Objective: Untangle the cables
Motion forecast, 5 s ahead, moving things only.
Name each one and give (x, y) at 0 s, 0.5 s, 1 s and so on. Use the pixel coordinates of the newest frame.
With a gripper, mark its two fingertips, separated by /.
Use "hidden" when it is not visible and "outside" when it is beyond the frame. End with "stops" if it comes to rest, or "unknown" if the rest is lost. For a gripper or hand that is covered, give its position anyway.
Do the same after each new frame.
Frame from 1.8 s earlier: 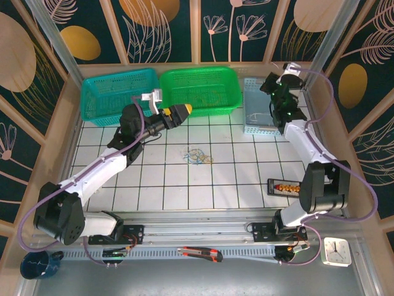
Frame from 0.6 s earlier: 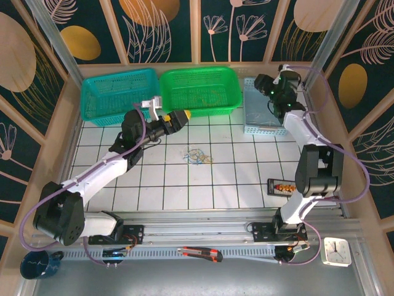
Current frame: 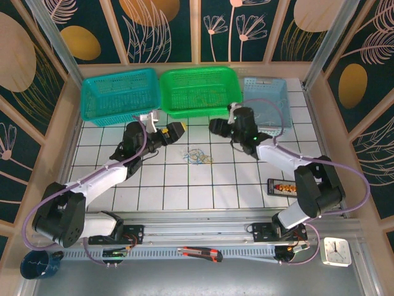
blue cable: (195, 157) (195, 157) (195, 157) (195, 157) (195, 157) (194, 152) (193, 142) (193, 139) (194, 138) stops
yellow cable: (201, 157) (201, 157) (201, 157) (201, 157) (200, 157) (197, 152) (192, 145) (192, 144) (193, 143) stops
yellow cable: (197, 155) (197, 155) (197, 155) (197, 155) (196, 155) (193, 152) (190, 147) stops
short yellow cable: (203, 158) (203, 158) (203, 158) (203, 158) (202, 158) (197, 154) (191, 147) stops
robot's left gripper: (172, 130)/(184, 125) (159, 134)/(171, 127) (149, 119)/(162, 111) (151, 119)/(165, 112) (152, 119)/(166, 113) (154, 121)/(167, 116) (165, 135)/(176, 130) (169, 146)/(177, 142) (177, 147)/(185, 143) (181, 150)/(186, 143) (183, 148)/(186, 141)
robot's right gripper: (212, 123)/(222, 124) (201, 149)/(212, 151) (199, 145)/(209, 148) (199, 148)/(207, 151) (199, 154)/(202, 155) (197, 143)/(197, 143) (193, 136)/(193, 136) (195, 128)/(195, 128) stops

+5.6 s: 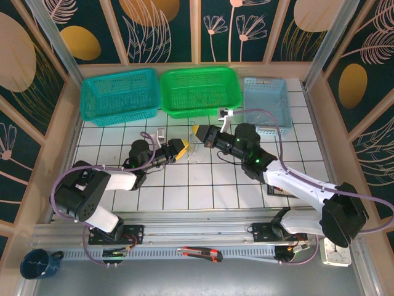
blue cable: (195, 136) (193, 138) (193, 144) (192, 155) (200, 158) (199, 160) (194, 157) (190, 154) (186, 151) stops
white cable: (194, 155) (192, 156) (178, 151) (176, 165) (177, 168) stops
yellow cable: (193, 142) (191, 144) (192, 143) (196, 149) (195, 148) (193, 148) (192, 143) (192, 134) (193, 125) (193, 119) (192, 117)
yellow cable: (191, 147) (190, 149) (187, 137) (189, 132) (189, 134) (188, 132) (185, 125) stops
short yellow cable: (193, 146) (191, 148) (191, 145) (196, 155) (195, 155) (195, 156) (192, 158) (190, 156) (188, 155) stops
robot's left gripper: (186, 149)/(188, 143) (186, 145)/(187, 144) (184, 128)/(184, 128) (184, 124)/(184, 124) (185, 126)/(185, 126) (185, 126)/(186, 126) (184, 114)/(184, 114) (182, 111)/(182, 111) (180, 115)/(180, 115) (180, 114)/(180, 114) (180, 118)/(180, 118)
robot's right gripper: (194, 128)/(194, 128) (193, 130)/(193, 130) (205, 151)/(205, 151) (204, 156)/(212, 158) (198, 141)/(209, 141) (194, 136)/(201, 136) (192, 153)/(197, 154) (192, 145)/(201, 146) (205, 130)/(213, 131) (202, 120)/(209, 121) (201, 112)/(201, 112)

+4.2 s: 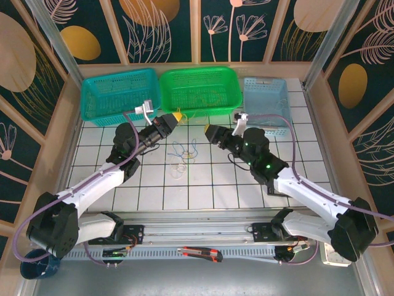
yellow cable: (193, 121) (192, 118) (192, 116) (189, 113) (192, 115) (192, 125) (186, 133) (183, 133) (185, 123) (188, 112) (192, 104)
yellow cable: (184, 118) (184, 121) (184, 123) (185, 118) (190, 118) (192, 128) (184, 136) (182, 137) (179, 132) (178, 129) (178, 133)
robot's left gripper: (180, 114)/(180, 114) (180, 114)/(180, 114) (179, 123)/(180, 122) (176, 130)/(182, 127) (176, 133)/(185, 135) (169, 132)/(182, 138) (169, 129)/(182, 138) (179, 127)/(189, 135) (186, 132)/(189, 134) (187, 139)/(188, 139) (186, 143)/(186, 143)
robot's right gripper: (207, 126)/(215, 128) (199, 118)/(205, 119) (201, 105)/(201, 105) (200, 96)/(200, 96) (199, 98)/(199, 98) (192, 110)/(192, 110) (188, 120)/(188, 120) (182, 125)/(182, 125) (184, 111)/(184, 111) (197, 94)/(197, 94) (213, 81)/(213, 81)

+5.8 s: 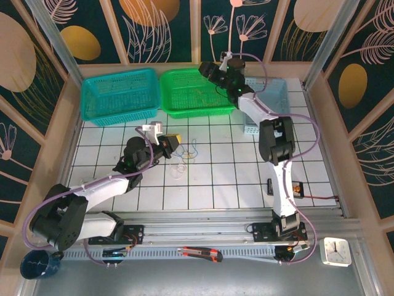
yellow cable: (180, 139) (180, 134) (180, 129) (177, 123) (177, 121) (177, 122) (177, 122) (188, 126) (196, 126) stops
robot's left gripper: (179, 136)/(179, 136) (180, 133)/(180, 133) (181, 121)/(181, 121) (178, 114)/(178, 114) (177, 113)/(177, 113) (177, 113)/(177, 113) (177, 113)/(177, 112) (177, 110)/(178, 109) (180, 119)/(184, 118) (184, 126)/(188, 125) (188, 126)/(194, 125)
robot's right gripper: (200, 66)/(206, 70) (203, 80)/(210, 85) (202, 115)/(206, 116) (191, 119)/(193, 120) (182, 123)/(183, 124) (179, 123)/(180, 124) (178, 123)/(178, 123) (193, 129)/(193, 129) (202, 127)/(202, 127) stops

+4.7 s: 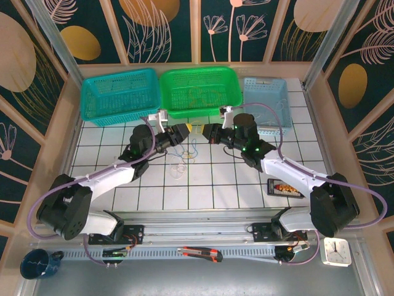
yellow cable: (196, 127) (195, 128) (195, 129) (192, 131) (192, 131) (190, 118) (191, 117) (192, 117) (193, 116) (193, 115) (197, 111)
robot's left gripper: (186, 127)/(191, 126) (188, 130)/(193, 129) (186, 133)/(191, 133) (187, 134)/(190, 134) (187, 132)/(187, 132) (186, 111)/(187, 111) (190, 111)/(190, 111) (193, 110)/(193, 110) (193, 108)/(193, 108) (193, 107)/(193, 107) (189, 108)/(189, 108)
robot's right gripper: (202, 128)/(202, 128) (200, 129)/(200, 129) (200, 128)/(200, 128) (196, 130)/(196, 130) (197, 129)/(197, 129) (199, 133)/(199, 133) (198, 133)/(198, 133) (195, 131)/(197, 131) (193, 128)/(197, 128) (195, 128)/(195, 128) (204, 124)/(204, 124)

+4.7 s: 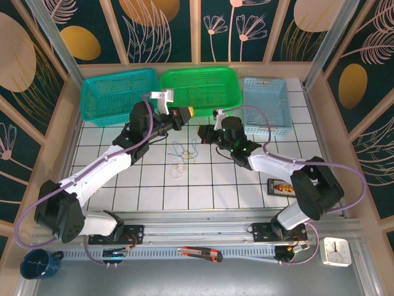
yellow cable: (193, 115) (200, 107) (208, 86) (206, 89) (205, 93) (204, 95) stops
short yellow cable: (187, 155) (187, 155) (187, 155) (187, 155) (187, 155) (187, 155) hidden hidden (187, 155) (187, 148) (187, 142)
robot's left gripper: (191, 108)/(191, 108) (186, 111)/(188, 111) (174, 126)/(184, 125) (170, 132)/(182, 131) (168, 132)/(183, 130) (157, 129)/(174, 125) (155, 127)/(170, 122) (155, 127)/(170, 121) (156, 127)/(170, 121) (157, 126)/(171, 121) (162, 132)/(175, 128)
robot's right gripper: (199, 128)/(199, 128) (210, 110)/(210, 110) (216, 83)/(217, 83) (213, 75)/(217, 76) (213, 85)/(220, 87) (189, 130)/(197, 130) (183, 151)/(190, 149) (184, 152)/(191, 150) (189, 150)/(194, 149) (191, 146)/(191, 146) (190, 129)/(190, 129)

